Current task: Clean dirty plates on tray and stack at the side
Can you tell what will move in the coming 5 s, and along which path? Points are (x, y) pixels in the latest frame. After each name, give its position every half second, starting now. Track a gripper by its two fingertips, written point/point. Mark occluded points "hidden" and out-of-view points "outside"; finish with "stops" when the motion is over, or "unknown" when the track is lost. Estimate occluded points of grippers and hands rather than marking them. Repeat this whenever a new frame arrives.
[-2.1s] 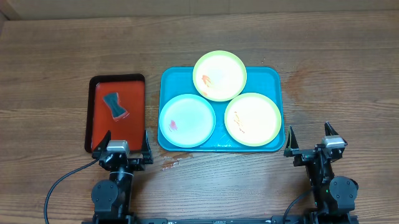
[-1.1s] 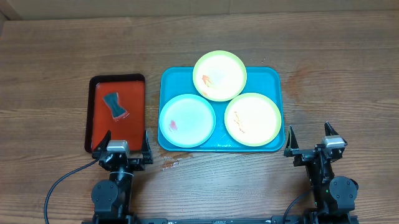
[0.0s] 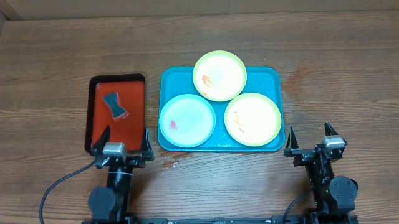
robot's left gripper: (109, 126)/(144, 126) (87, 108)/(133, 114) (93, 74)/(128, 67) (98, 91)/(123, 75) (101, 107)/(124, 91) (112, 99)/(116, 96) (106, 118)/(128, 102) (110, 114)/(127, 101) (120, 112)/(121, 111) (110, 111)/(131, 97) (117, 107)/(117, 107)

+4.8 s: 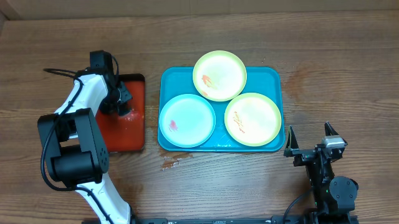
green and pink sponge: (119, 105) (114, 98) (117, 95) (173, 109) (195, 118) stops
robot's left gripper: (120, 107)/(120, 106) (107, 91)/(107, 91) (115, 104)/(115, 104) (185, 103)/(185, 103) (197, 117)/(198, 117) (182, 121)/(195, 119) (166, 98)/(195, 91) (164, 98)/(193, 90) (164, 98)/(193, 90) (164, 98)/(193, 90) (162, 102)/(189, 94)
robot's right gripper: (290, 127)/(325, 123) (290, 127)/(325, 123) (290, 127)/(325, 123) (290, 127)/(325, 123) (290, 127)/(325, 123) (290, 127)/(325, 123) (291, 125)/(326, 121) (291, 127)/(331, 109) (261, 82)/(272, 74) (232, 89)/(247, 92) (213, 103)/(224, 102)

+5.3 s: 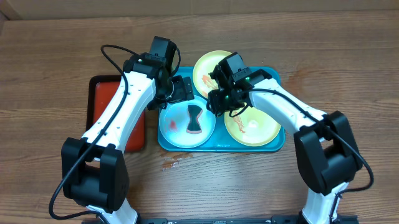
green and pink sponge: (195, 119) (195, 119) (195, 120) (196, 120) (195, 121) (186, 122) (172, 113) (185, 121) (167, 115) (180, 113) (167, 100)
light blue plate: (187, 121) (187, 121) (188, 121) (189, 121) (189, 121) (187, 121) (188, 120) (188, 122) (186, 119) (188, 118) (192, 113)
robot's left gripper: (163, 103)/(190, 95) (170, 104)/(188, 100) (185, 116)/(201, 114) (188, 117)/(202, 116) (195, 120)/(199, 119) (180, 121)/(180, 121) (172, 110)/(172, 110) (184, 119)/(184, 119) (160, 112)/(160, 112) (188, 111)/(188, 111) (160, 104)/(160, 104)
robot's right gripper: (208, 109)/(218, 107) (212, 116)/(216, 116) (213, 117)/(217, 117) (215, 118)/(216, 118) (216, 118)/(216, 118) (214, 118)/(214, 118) (215, 118)/(215, 118) (215, 118)/(215, 118) (214, 118)/(214, 118) (215, 115)/(215, 115) (219, 107)/(220, 107)

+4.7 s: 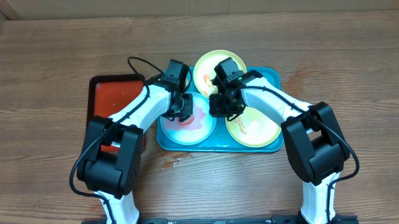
green and pink sponge: (185, 113) (155, 91) (106, 86) (98, 88) stops
light blue plate: (188, 118) (195, 109) (192, 100) (191, 88) (194, 88) (198, 93) (259, 66) (315, 70) (319, 75) stops
yellow-green plate: (220, 75) (226, 70) stops
robot's left gripper: (179, 111)/(179, 111) (153, 87)/(153, 87) (103, 83)/(103, 83) (94, 86)/(94, 86) stops
robot's right gripper: (216, 114)/(216, 114) (221, 104)/(221, 104) (214, 85)/(214, 85) (204, 70)/(204, 70) (203, 70)/(203, 70) (215, 75)/(215, 75) (288, 63)/(288, 63) (348, 84)/(348, 84) (336, 82)/(343, 87) (290, 53)/(305, 57) (244, 63)/(261, 56)

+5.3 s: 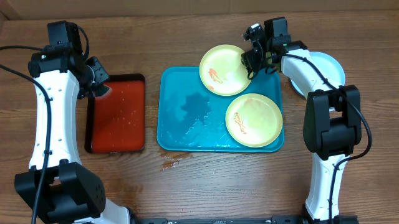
green and pink sponge: (99, 87) (99, 86) (99, 86) (122, 86) (162, 91) (188, 98) (185, 93) (182, 88) (172, 87) (162, 87) (118, 81)
yellow-green plate: (226, 70) (226, 70) (215, 77) (202, 92) (194, 101) (193, 100) (193, 99) (192, 98) (192, 99) (192, 99) (191, 86)
robot's left gripper: (96, 84)/(96, 84) (96, 83)/(96, 83) (96, 83)/(96, 83) (118, 79)/(118, 78) (166, 86)/(167, 86) (189, 98)/(190, 97) (178, 100)/(178, 99) (182, 84)/(182, 84) (187, 97)/(187, 97) (161, 90)/(161, 90) (110, 74)/(110, 74)
robot's right gripper: (243, 62)/(258, 54) (244, 62)/(249, 59) (235, 65)/(235, 65) (224, 92)/(224, 92) (218, 97)/(220, 97) (219, 96)/(219, 96) (218, 96)/(218, 96) (218, 95)/(218, 95) (216, 95)/(216, 95) (216, 96)/(216, 96) (213, 71)/(213, 71)

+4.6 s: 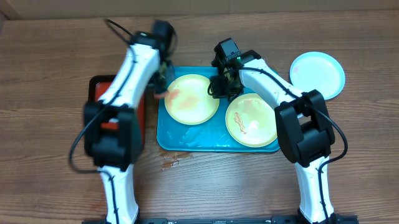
green and pink sponge: (160, 86) (107, 80) (106, 81) (104, 83) (103, 84) (103, 84) (103, 84) (103, 84) (103, 84) (106, 82) (136, 81)
yellow-green plate: (192, 100) (190, 83) (235, 75) (280, 68) (325, 60) (317, 75) stops
yellow-green plate: (253, 120) (254, 120) (254, 120) (254, 120) (254, 120) (254, 120) (254, 120) (254, 120) (254, 120) (244, 123) (233, 122)
robot's left gripper: (156, 83)/(157, 83) (104, 78)/(104, 78) (98, 82)/(98, 82) (98, 82)/(98, 82) (99, 81)/(99, 81) (99, 81)/(99, 80) (99, 80)/(100, 80) (99, 80)/(100, 80) (99, 80)/(100, 80) (104, 78)/(104, 78) (134, 74)/(134, 74)
robot's right gripper: (218, 95)/(218, 95) (208, 66)/(208, 66) (204, 60)/(204, 60) (247, 51)/(247, 51) (349, 75)/(349, 75) (335, 82)/(343, 88) (278, 78)/(290, 77) (262, 105)/(274, 100) (265, 114)/(277, 110) (264, 118)/(269, 117) (258, 123)/(264, 123)

